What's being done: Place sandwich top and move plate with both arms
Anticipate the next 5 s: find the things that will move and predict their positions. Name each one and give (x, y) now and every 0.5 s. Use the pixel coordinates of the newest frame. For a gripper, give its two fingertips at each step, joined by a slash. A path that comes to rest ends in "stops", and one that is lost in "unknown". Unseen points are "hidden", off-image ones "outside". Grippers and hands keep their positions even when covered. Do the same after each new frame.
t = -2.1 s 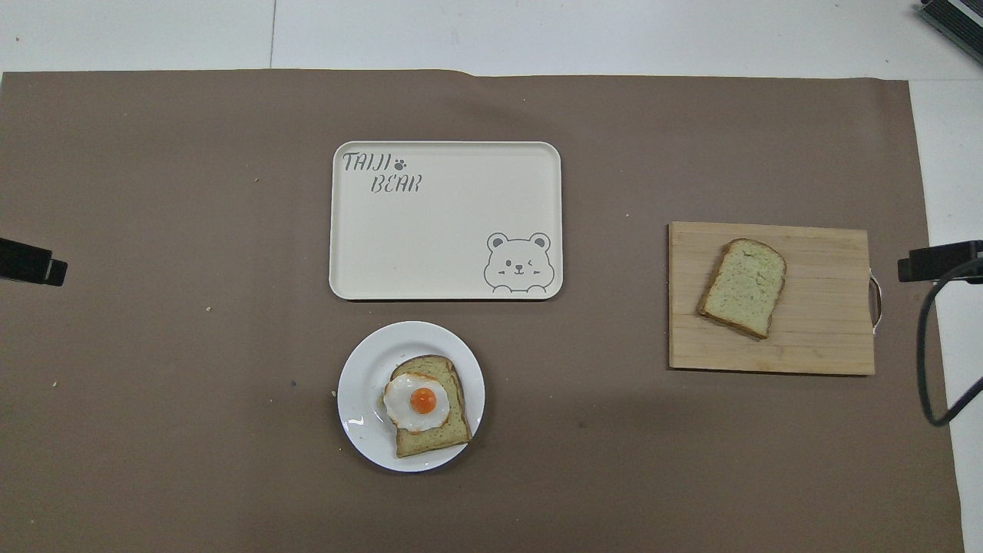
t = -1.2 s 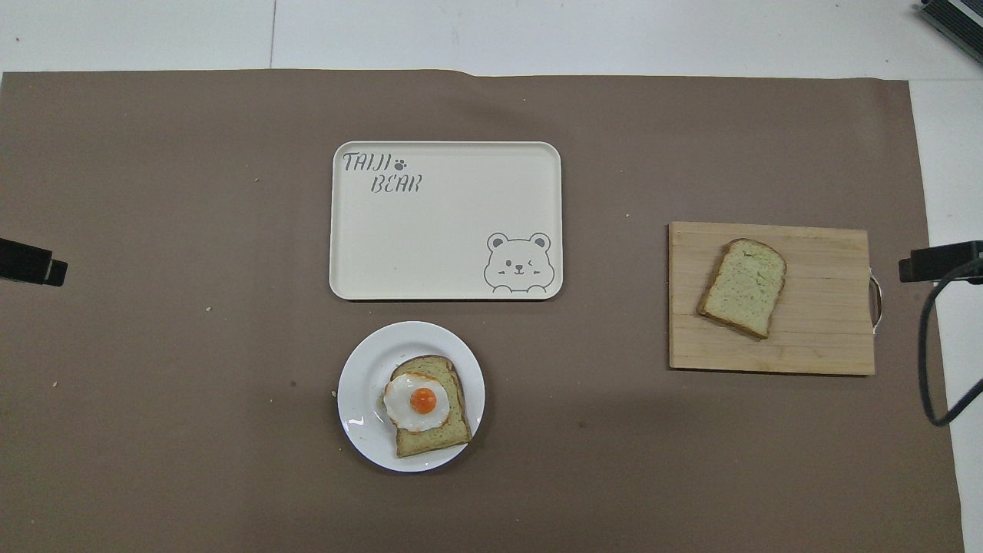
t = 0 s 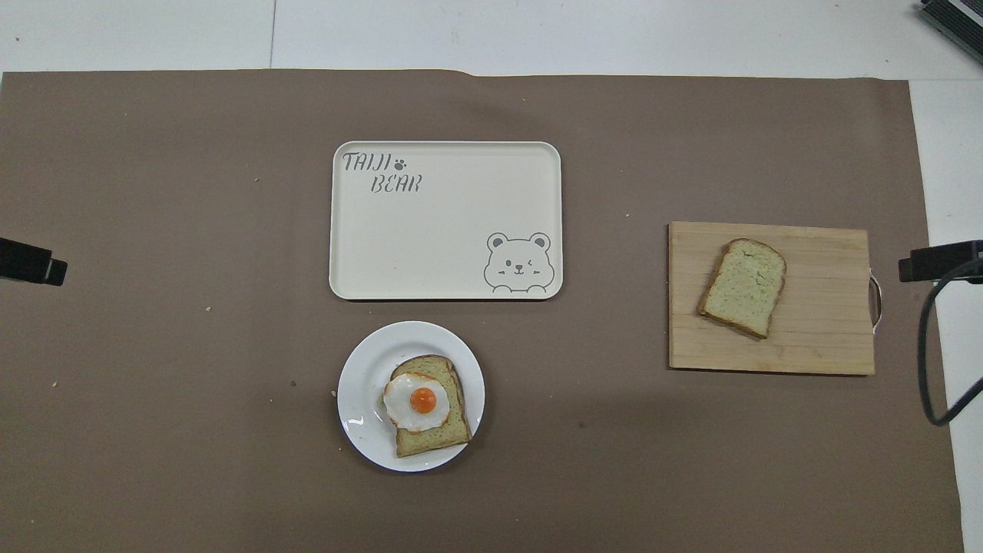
plain bread slice: (743, 287) (743, 287) (743, 287) (743, 287) (743, 287) (743, 287) (743, 287) (744, 287) (746, 288) (728, 289) (690, 295)
robot's right gripper: outside/(909, 269) outside/(906, 269) (952, 237)/(869, 239) (848, 218)/(785, 217) (819, 250)/(767, 243) (805, 291)/(759, 278) (801, 301)/(755, 288) (778, 296)/(757, 290) (773, 287)/(767, 287) (765, 276)/(760, 277) (719, 284)/(715, 285)

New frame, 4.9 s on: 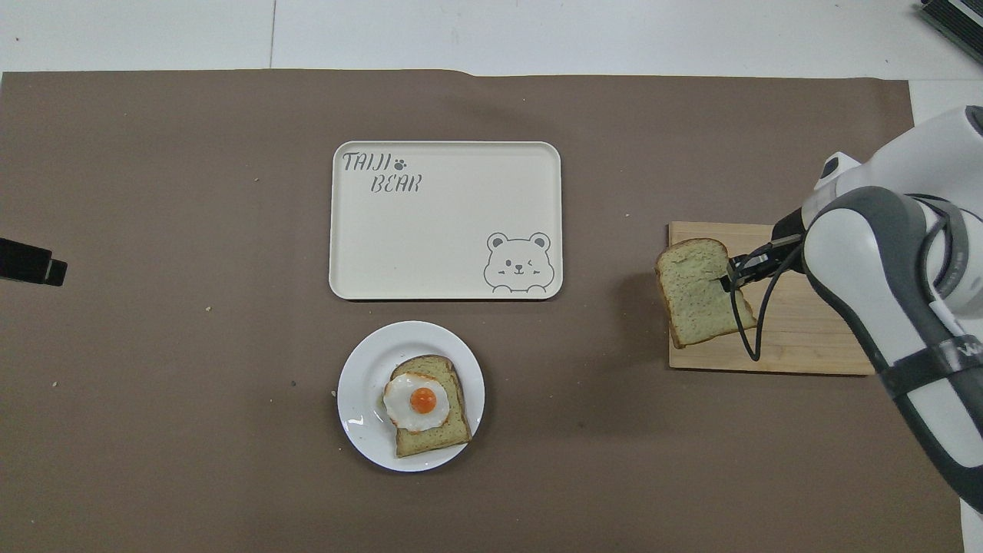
plain bread slice: (702, 292) (628, 309) (544, 334) (456, 365) (416, 388) (411, 400) stops
robot's left gripper: (69, 271)/outside (69, 272)/outside (69, 272)/outside (69, 272)/outside (69, 272)/outside (69, 272)/outside (71, 273)/outside (88, 285)/outside (196, 314)/(127, 308) (297, 335)/(244, 335) (332, 368)/(291, 362)
robot's right gripper: (727, 282)/(722, 283) (658, 297)/(653, 298) (551, 336)/(546, 337) (465, 372)/(460, 372) (446, 391)/(440, 391) (444, 398)/(438, 398) (491, 349)/(444, 354) (575, 276)/(514, 281) (636, 246)/(567, 246) (692, 236)/(614, 232) (765, 241)/(679, 230)

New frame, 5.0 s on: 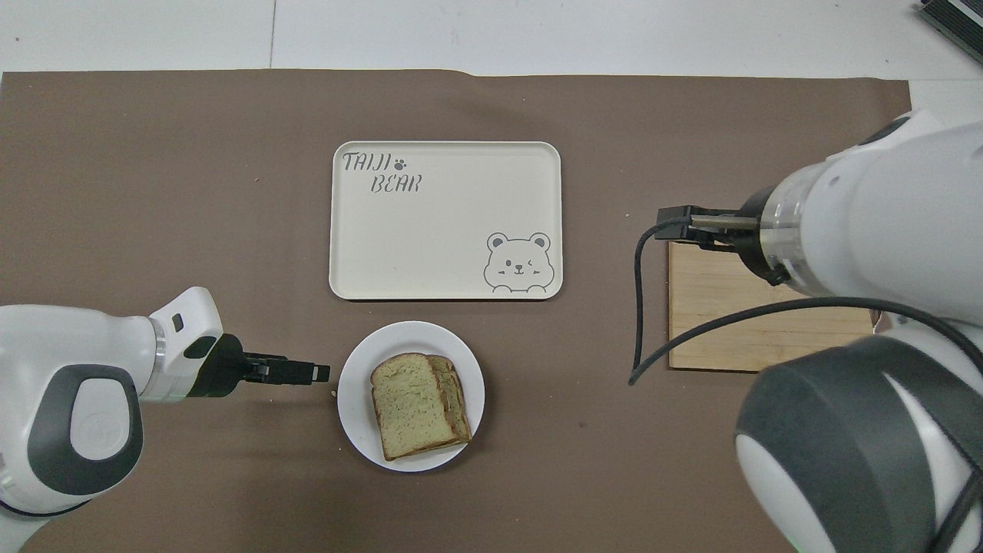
plain bread slice: (412, 406) (412, 406) (412, 406) (412, 406) (412, 406) (412, 406) (415, 407) (421, 412) (416, 384) (378, 335) (363, 302)
white round plate: (410, 396) (410, 396) (410, 396) (410, 396) (410, 396) (411, 396) (415, 396) (419, 398) (415, 370) (378, 321) (363, 289)
bread slice with fried egg: (428, 406) (428, 406) (428, 406) (428, 406) (428, 406) (429, 406) (432, 406) (436, 407) (433, 380) (397, 331) (381, 300)
robot's left gripper: (331, 367)/(290, 361) (348, 388)/(317, 384) (353, 403)/(326, 398) (357, 405)/(335, 402) (359, 408)/(340, 407) (371, 410)/(357, 408) (368, 412)/(364, 412) (368, 411)/(367, 411) (361, 381)/(360, 381) (327, 337)/(326, 337) (312, 290)/(311, 290)
robot's right gripper: (762, 241)/(677, 230) (863, 255)/(776, 227) (964, 269)/(876, 240) outside/(921, 273) (948, 290)/(861, 284) (968, 291)/(881, 286) (975, 281)/(886, 282) stops

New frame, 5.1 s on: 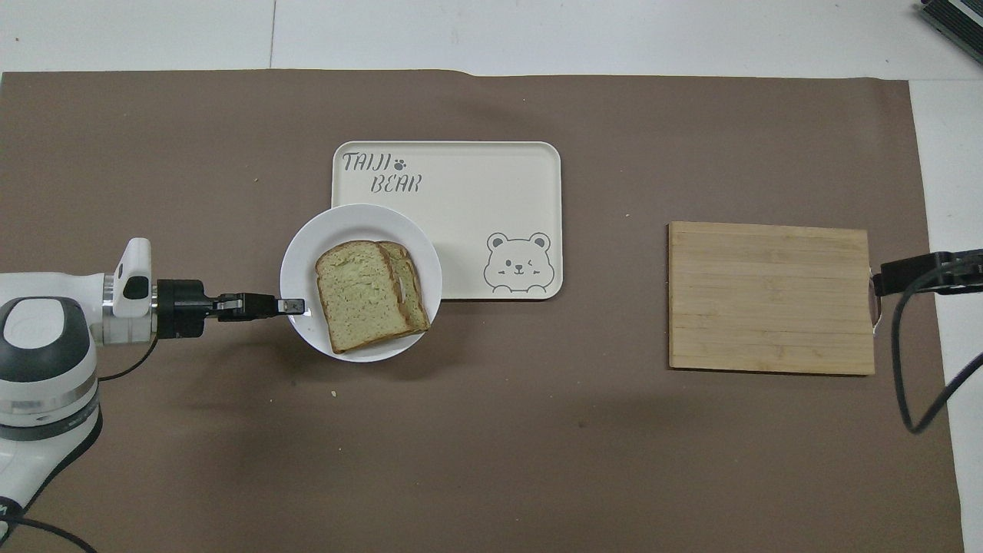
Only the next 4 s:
plain bread slice: (361, 295) (380, 239) (409, 212) (429, 218) (447, 225) stops
white round plate: (361, 283) (377, 228) (405, 201) (425, 208) (443, 216) stops
bread slice with fried egg: (379, 293) (395, 239) (423, 212) (443, 218) (460, 225) stops
robot's left gripper: (315, 284)/(314, 284) (327, 247)/(326, 248) (357, 222)/(356, 223) (397, 228)/(396, 229) (398, 235)/(396, 236) (395, 241)/(377, 245) (315, 227)/(271, 220) (148, 205)/(79, 184) (28, 252)/outside

